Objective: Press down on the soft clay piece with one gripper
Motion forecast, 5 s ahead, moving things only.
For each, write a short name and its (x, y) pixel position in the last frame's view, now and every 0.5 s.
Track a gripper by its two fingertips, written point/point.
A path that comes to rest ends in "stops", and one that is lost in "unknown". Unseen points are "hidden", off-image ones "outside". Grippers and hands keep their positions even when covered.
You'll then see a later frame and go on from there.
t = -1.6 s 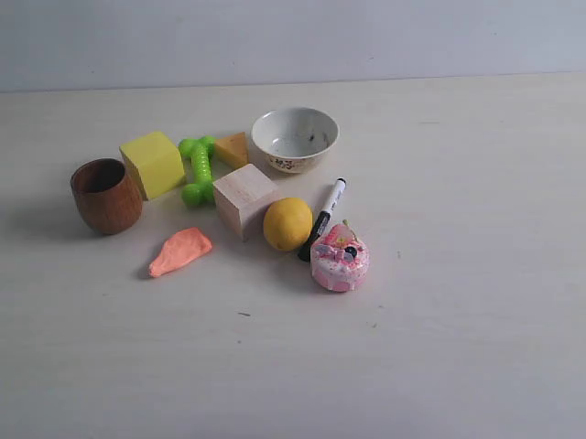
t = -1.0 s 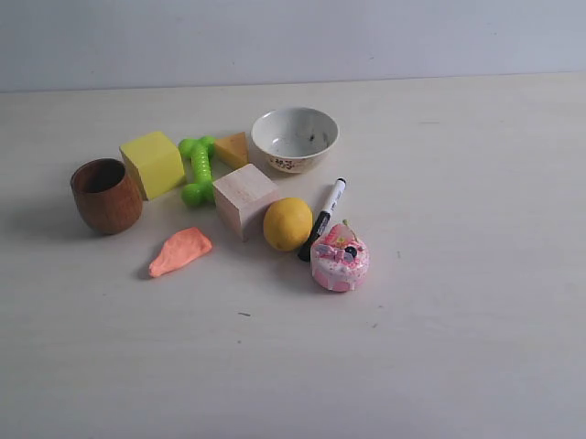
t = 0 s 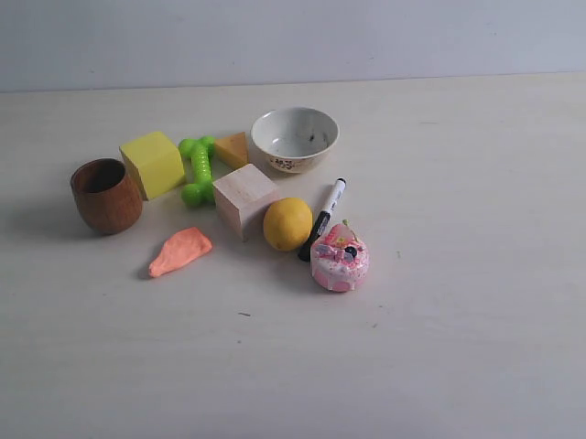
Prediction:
robot's left gripper: outside outside (45, 125)/(45, 126) (198, 213)/(198, 213) (206, 193)/(207, 194) (216, 159)/(216, 159) (225, 220)/(226, 220) (218, 251)/(219, 251) (203, 244)/(204, 244) (210, 248)/(211, 248) (202, 248)/(203, 249)

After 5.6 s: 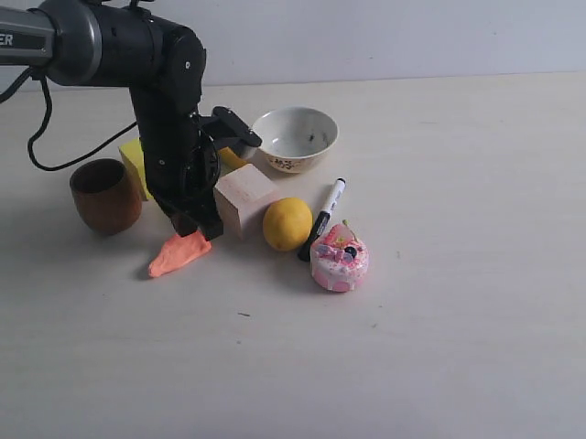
robot's left gripper: (212, 242)/(212, 243) (209, 241)/(209, 241) (209, 254)/(210, 255) (210, 260)/(211, 261) (210, 268)/(211, 268) (207, 264)/(213, 273) (206, 261)/(219, 278) (206, 261)/(220, 279) (209, 257)/(221, 273) (212, 260)/(218, 268) (214, 250)/(221, 258)

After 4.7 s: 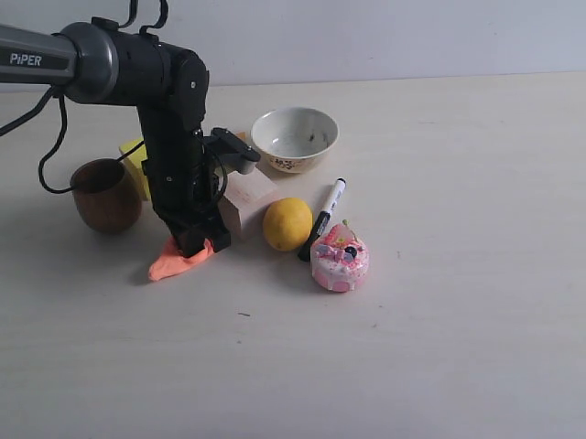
robot's left gripper: (213, 257)/(219, 265) (215, 250)/(221, 258) (211, 245)/(225, 263) (215, 252)/(218, 255) (213, 238)/(213, 238) (216, 213)/(216, 213) (183, 159)/(184, 160) (157, 114)/(158, 115) outside outside outside

